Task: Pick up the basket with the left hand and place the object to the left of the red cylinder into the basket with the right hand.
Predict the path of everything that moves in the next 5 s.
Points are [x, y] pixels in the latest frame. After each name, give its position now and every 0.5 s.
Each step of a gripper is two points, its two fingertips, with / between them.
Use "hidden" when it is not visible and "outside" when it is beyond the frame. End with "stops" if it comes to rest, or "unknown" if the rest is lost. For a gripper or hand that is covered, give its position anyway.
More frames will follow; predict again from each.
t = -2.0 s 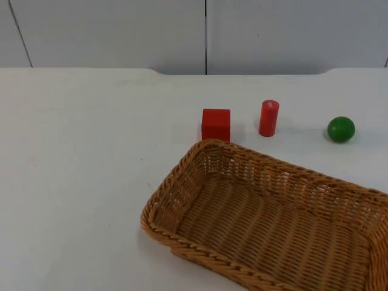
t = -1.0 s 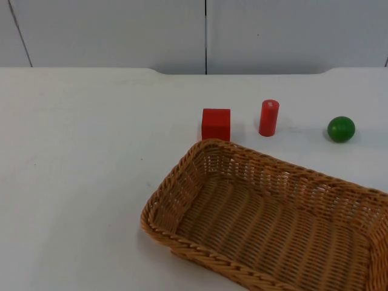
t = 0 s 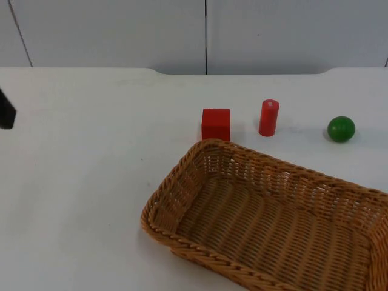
brown wicker basket: [278, 221] [278, 221] [278, 221] [267, 218] [213, 205] [159, 192] [135, 184] [128, 184] [126, 186] stops
left gripper: [0, 115]/[8, 127] [87, 139]/[130, 155] [148, 170]/[197, 186] [155, 201]/[174, 210] [93, 188]/[113, 195] [32, 175]/[51, 179] [5, 195]/[15, 198] [0, 200]/[6, 202] stops
right gripper: outside outside outside outside outside outside outside outside [229, 33]/[302, 29] [207, 81]/[269, 78] [191, 121]/[240, 120]

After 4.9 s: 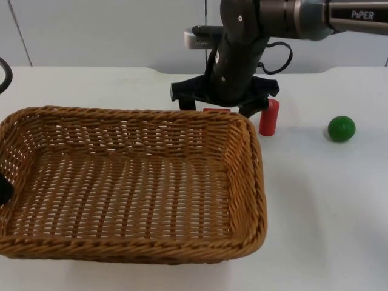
red cube: [216, 126] [216, 126] [229, 37] hidden [244, 17] [214, 54] [204, 114] [200, 169] [200, 178] [201, 179] [204, 177]
left gripper: [0, 199]/[5, 202] [0, 199]/[5, 202] [0, 199]/[5, 202] [0, 201]/[5, 203] [0, 201]/[5, 203] [0, 201]/[5, 203] [0, 201]/[5, 203] [0, 202]/[5, 204] [0, 201]/[4, 204] [0, 201]/[4, 204] [4, 199]/[18, 201]
right gripper: [189, 119]/[242, 118] [201, 129]/[231, 129] [210, 42]/[247, 33] outside [222, 32]/[258, 9] [196, 70]/[230, 46] [192, 131]/[223, 110] [190, 178]/[222, 166] [184, 96]/[233, 88] outside outside

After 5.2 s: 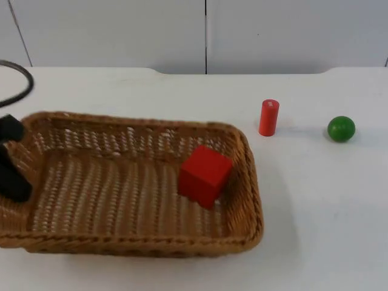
brown wicker basket: [129, 184] [143, 203] stops
red cube: [206, 176] [220, 197] stops
left gripper: [6, 198]/[24, 199] [22, 217]/[62, 214] [11, 158]/[51, 151] [0, 49]/[17, 41] outside outside outside outside outside outside outside

